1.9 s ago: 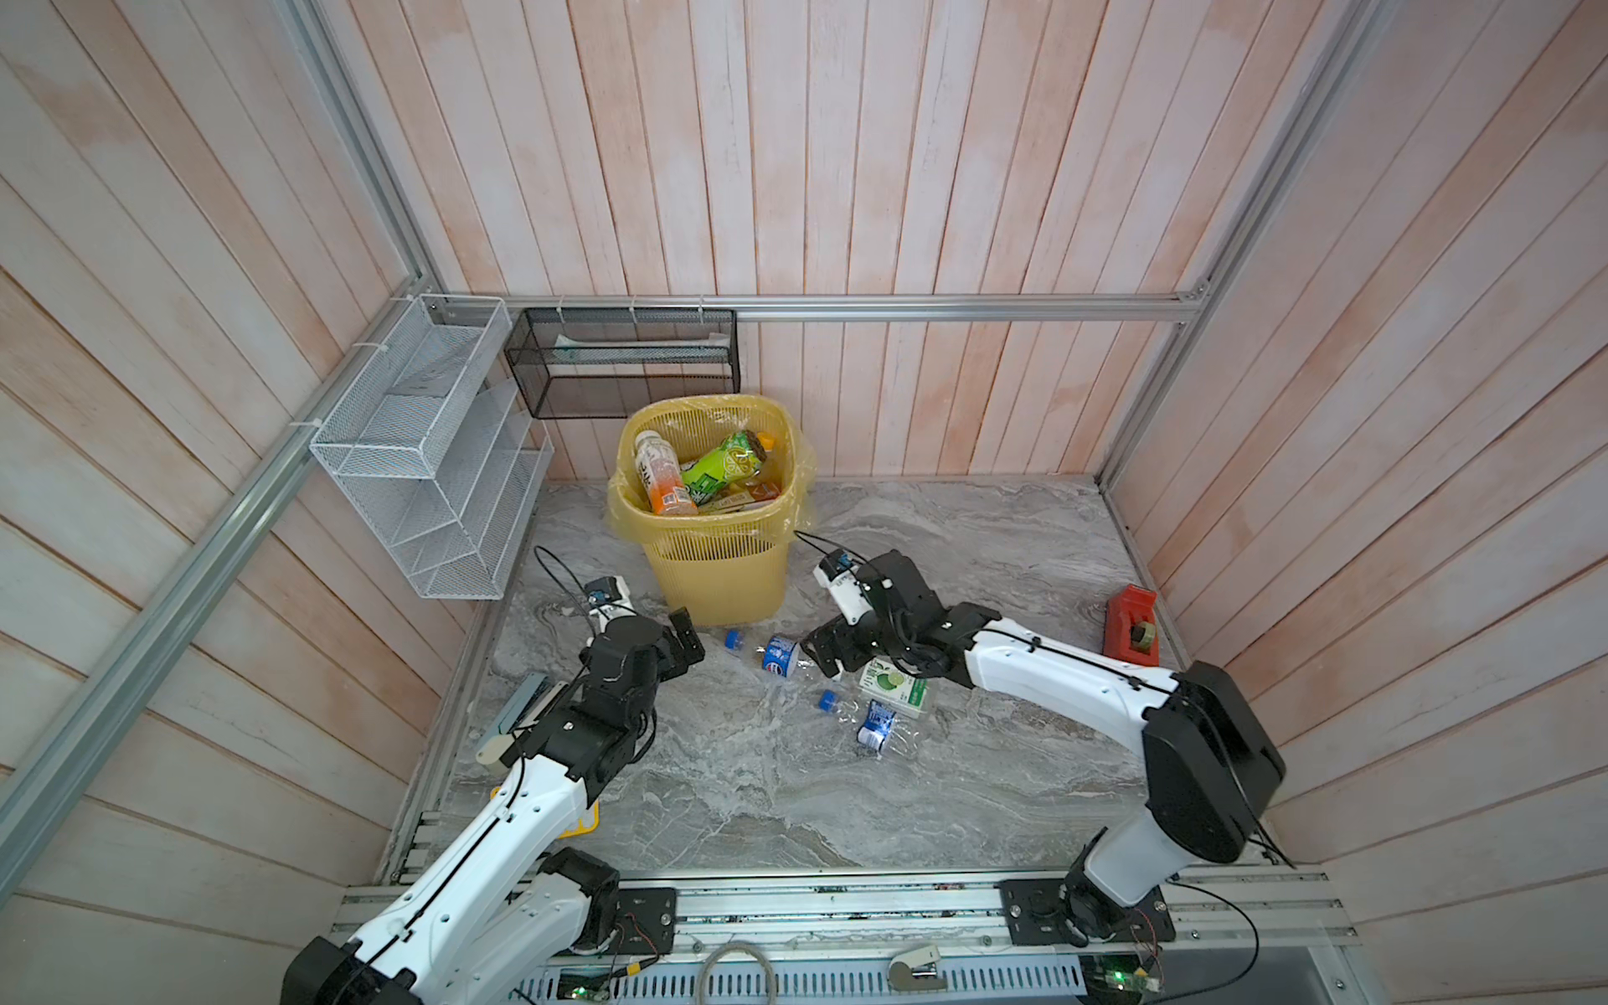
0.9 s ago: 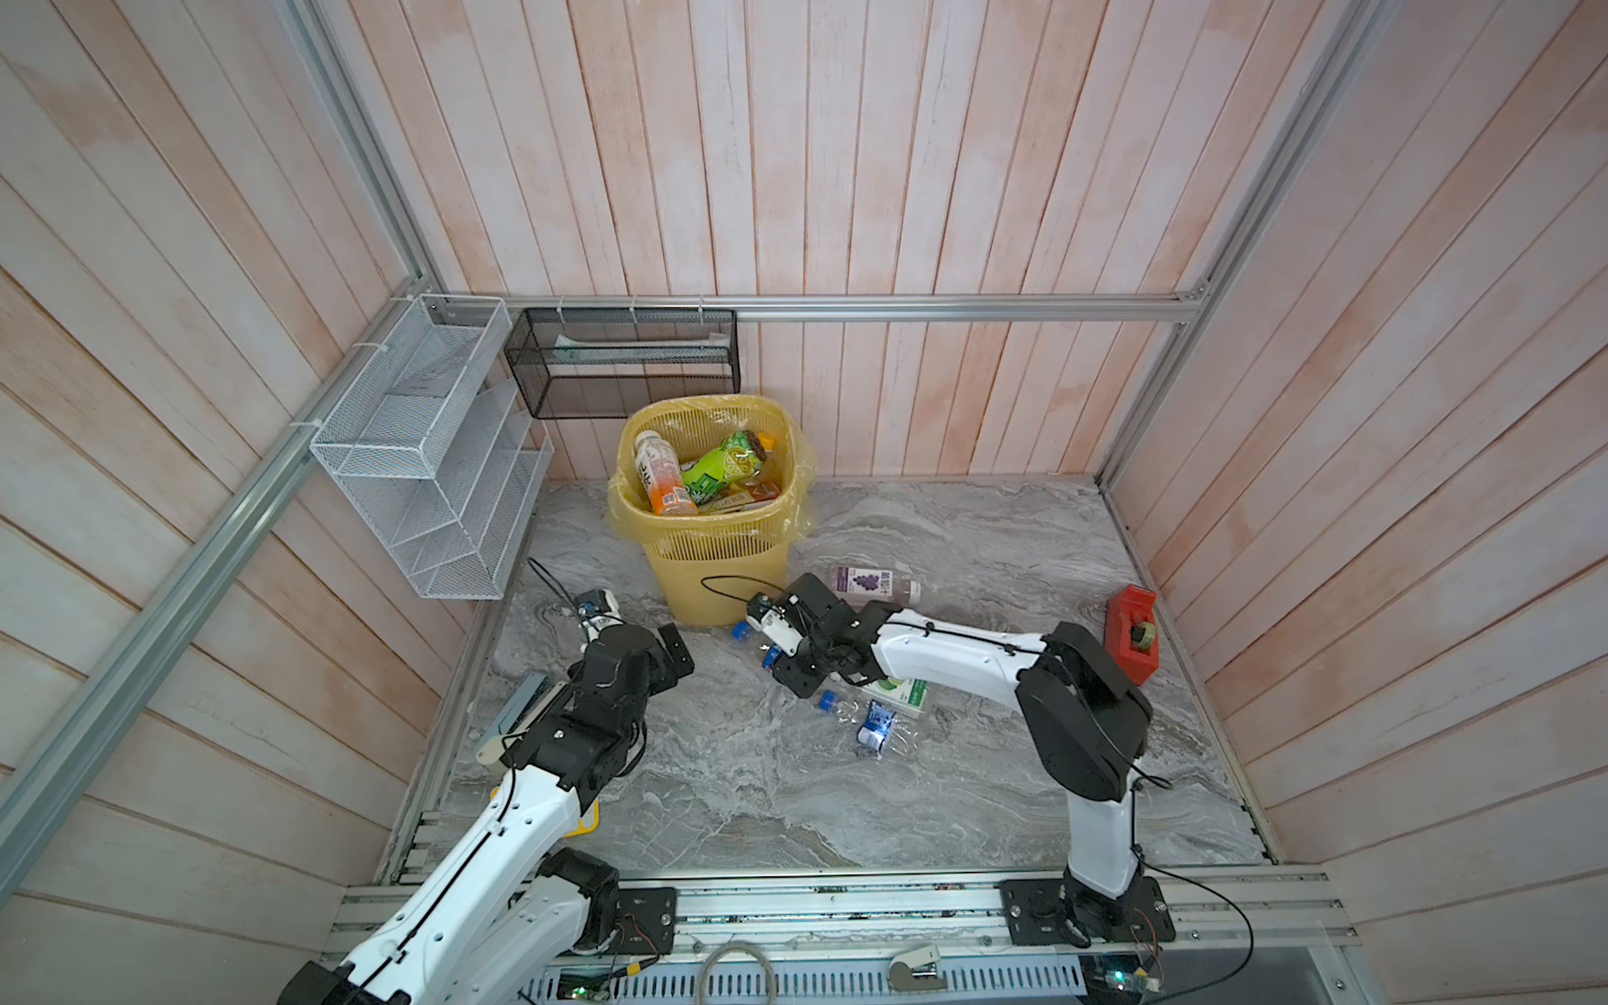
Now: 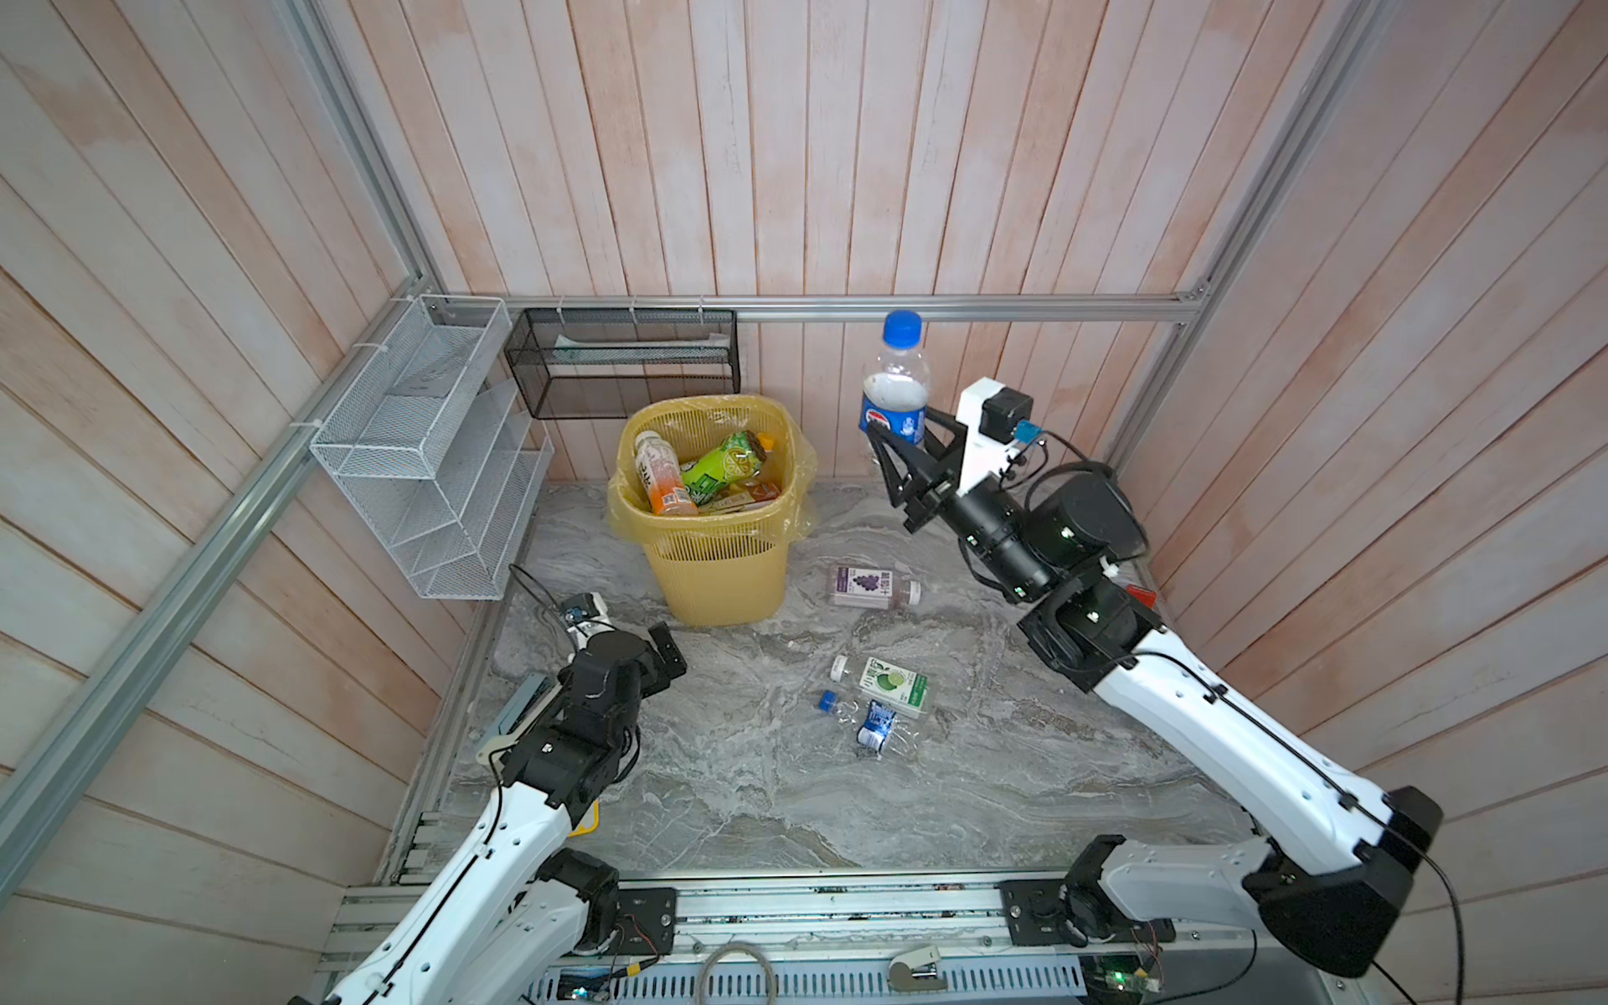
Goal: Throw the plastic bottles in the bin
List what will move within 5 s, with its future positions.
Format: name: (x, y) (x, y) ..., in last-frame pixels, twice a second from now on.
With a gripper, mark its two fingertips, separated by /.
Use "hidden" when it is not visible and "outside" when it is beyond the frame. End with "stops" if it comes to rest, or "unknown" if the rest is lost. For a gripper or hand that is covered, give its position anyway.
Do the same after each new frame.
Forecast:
clear bottle with blue cap and label: (895, 410) (706, 425) (696, 441) stops
clear bottle with purple label: (872, 588) (872, 588) (872, 588) (872, 588) (872, 588) (872, 588) (879, 590) (904, 585) (914, 585) (920, 585) (947, 489)
robot's left gripper: (602, 653)/(665, 627) (605, 658)/(669, 633) (605, 659)/(669, 635) (608, 652)/(672, 630) (628, 654)/(693, 638) stops
robot's right gripper: (868, 425)/(900, 405) (690, 444)/(732, 422) (786, 393)/(850, 365) (907, 536)/(967, 530) (889, 578)/(939, 555) (867, 599)/(900, 561) (861, 601)/(881, 575) (877, 603)/(913, 577) (890, 583)/(936, 558) (890, 591)/(918, 577) (918, 507)/(953, 497)

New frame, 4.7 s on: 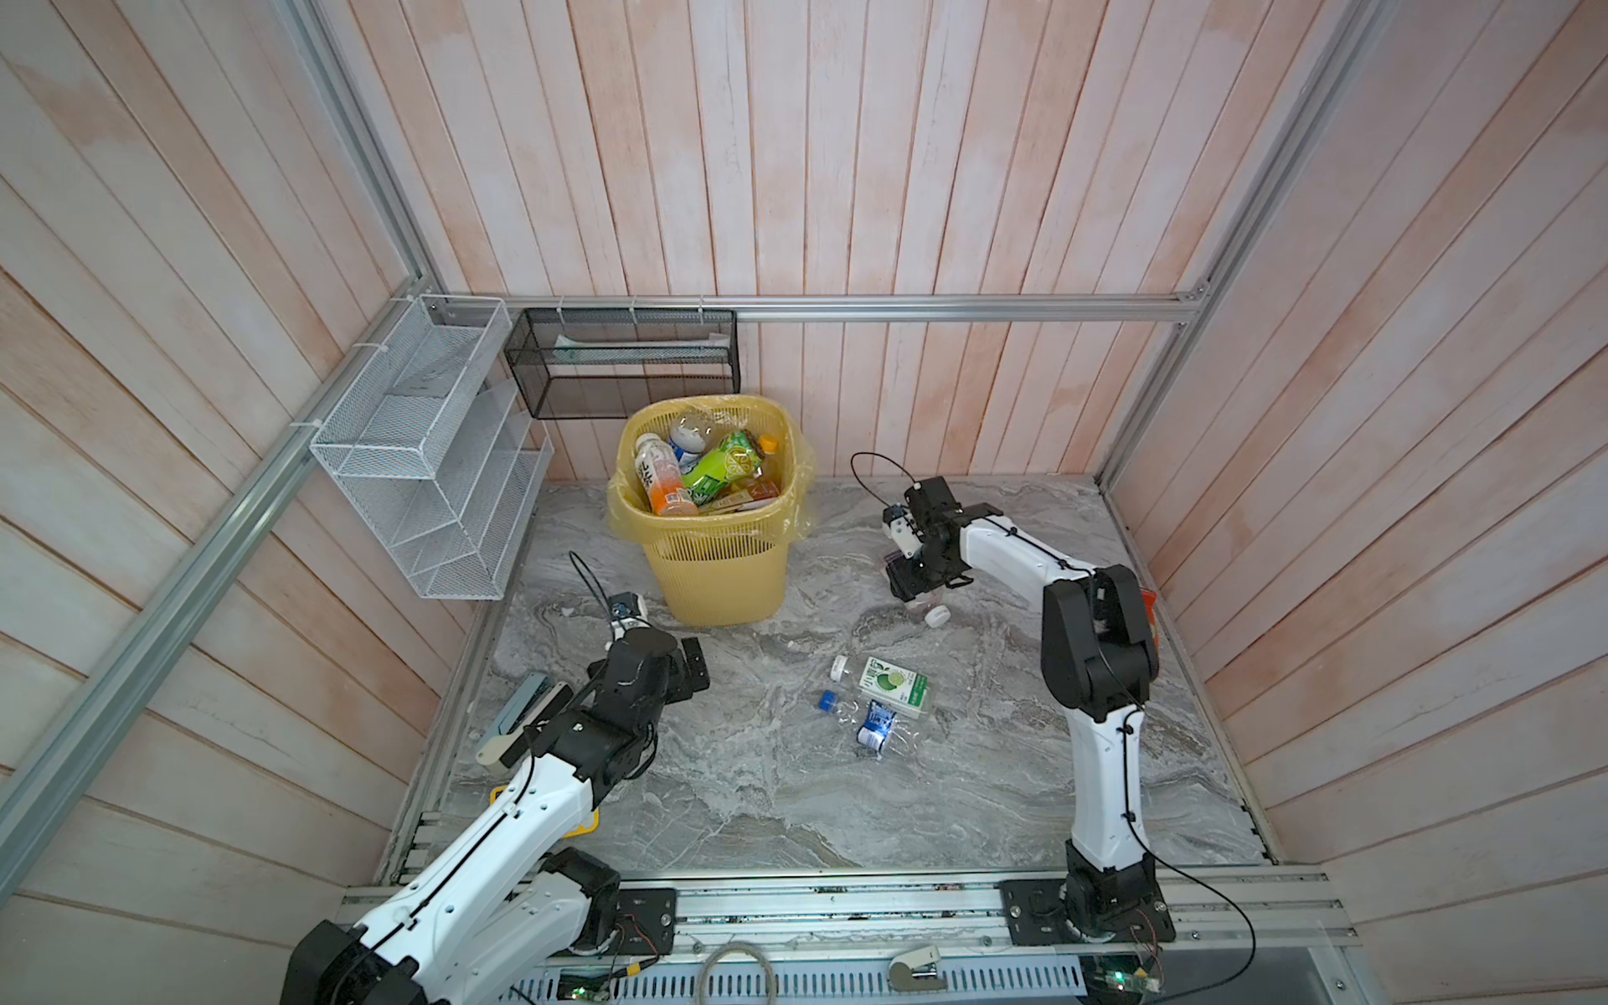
clear bottle with purple label: (922, 585) (919, 443) (758, 403) (696, 467) stops
clear bottle with green and white label: (884, 681) (884, 681) (884, 681) (884, 681) (884, 681) (884, 681) (885, 676) (890, 644) (894, 638) (897, 622) (924, 552)
robot's right gripper: (894, 591)/(923, 576) (928, 421)/(963, 413) (706, 408)/(738, 394) (780, 392)/(837, 371) (855, 573)/(908, 554) (889, 680)/(939, 661) (885, 702)/(932, 677) (900, 676)/(938, 663) (885, 654)/(937, 637) (884, 666)/(920, 649) (901, 607)/(936, 596)

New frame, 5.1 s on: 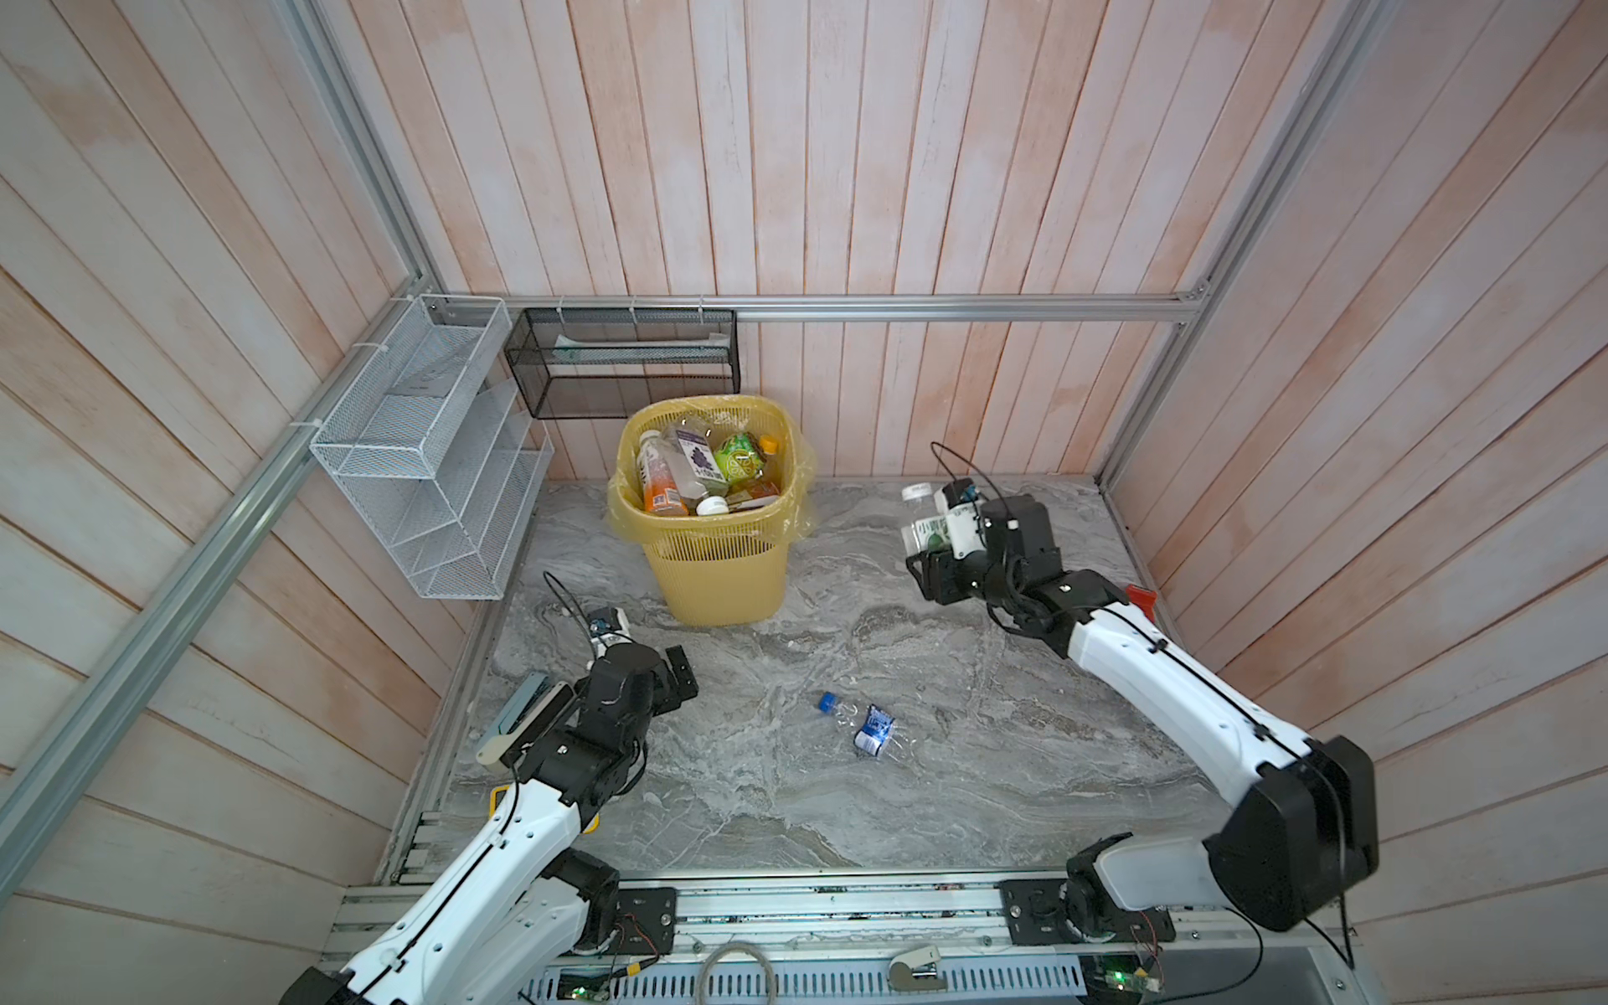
clear bottle with green and white label: (930, 538) (844, 412) (740, 413) (724, 430) stops
clear bottle with blue cap and label: (869, 726) (869, 726) (869, 726) (869, 726) (869, 726) (869, 726) (874, 713) (910, 617) (866, 467) (762, 446) (771, 476)
robot's right gripper: (908, 562)/(944, 552) (836, 381)/(868, 368) (749, 441)/(800, 426) (818, 417)/(879, 399) (868, 623)/(922, 601) (864, 725)/(914, 693) (866, 745)/(893, 720) (876, 635)/(905, 618) (943, 364)/(977, 351) (718, 452)/(760, 437) (791, 406)/(851, 393)

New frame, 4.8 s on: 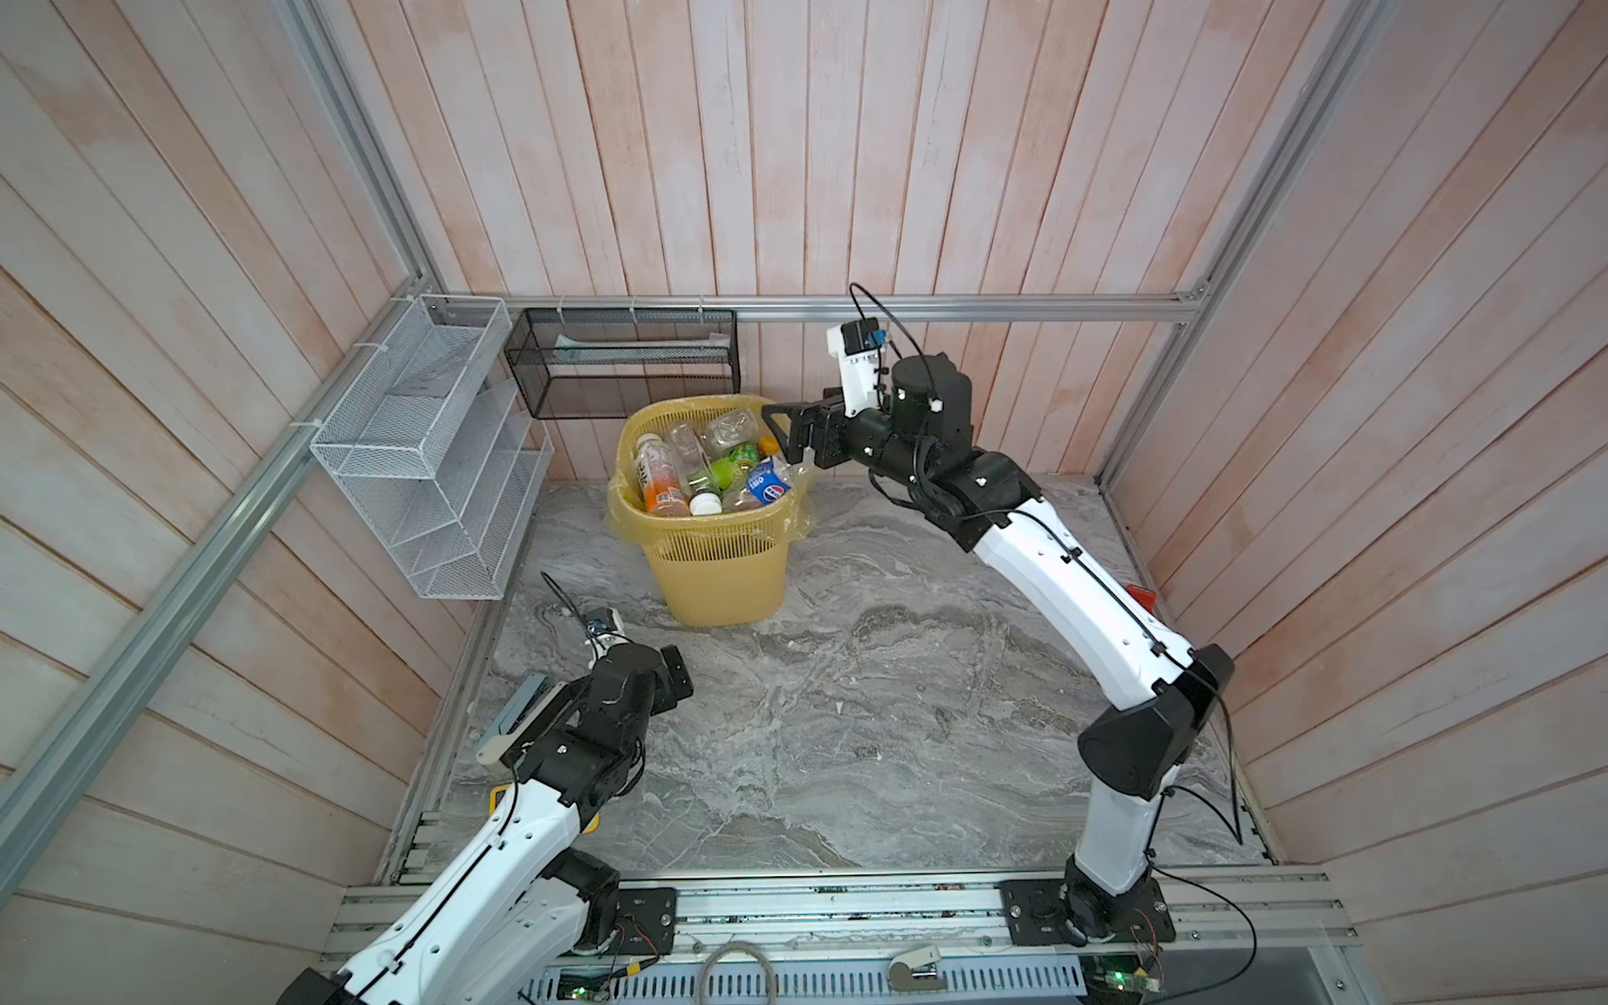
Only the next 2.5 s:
robot's left gripper: (608, 672)/(673, 650) (610, 674)/(674, 653) (598, 674)/(663, 650) (576, 655)/(643, 635) (559, 637)/(624, 617) (572, 619)/(634, 607)
robot's right gripper: (763, 411)/(821, 396) (805, 451)/(861, 439) (965, 525)/(1032, 519) (1028, 628)/(1094, 635) (1013, 610)/(1075, 614) (1012, 606)/(1075, 609)

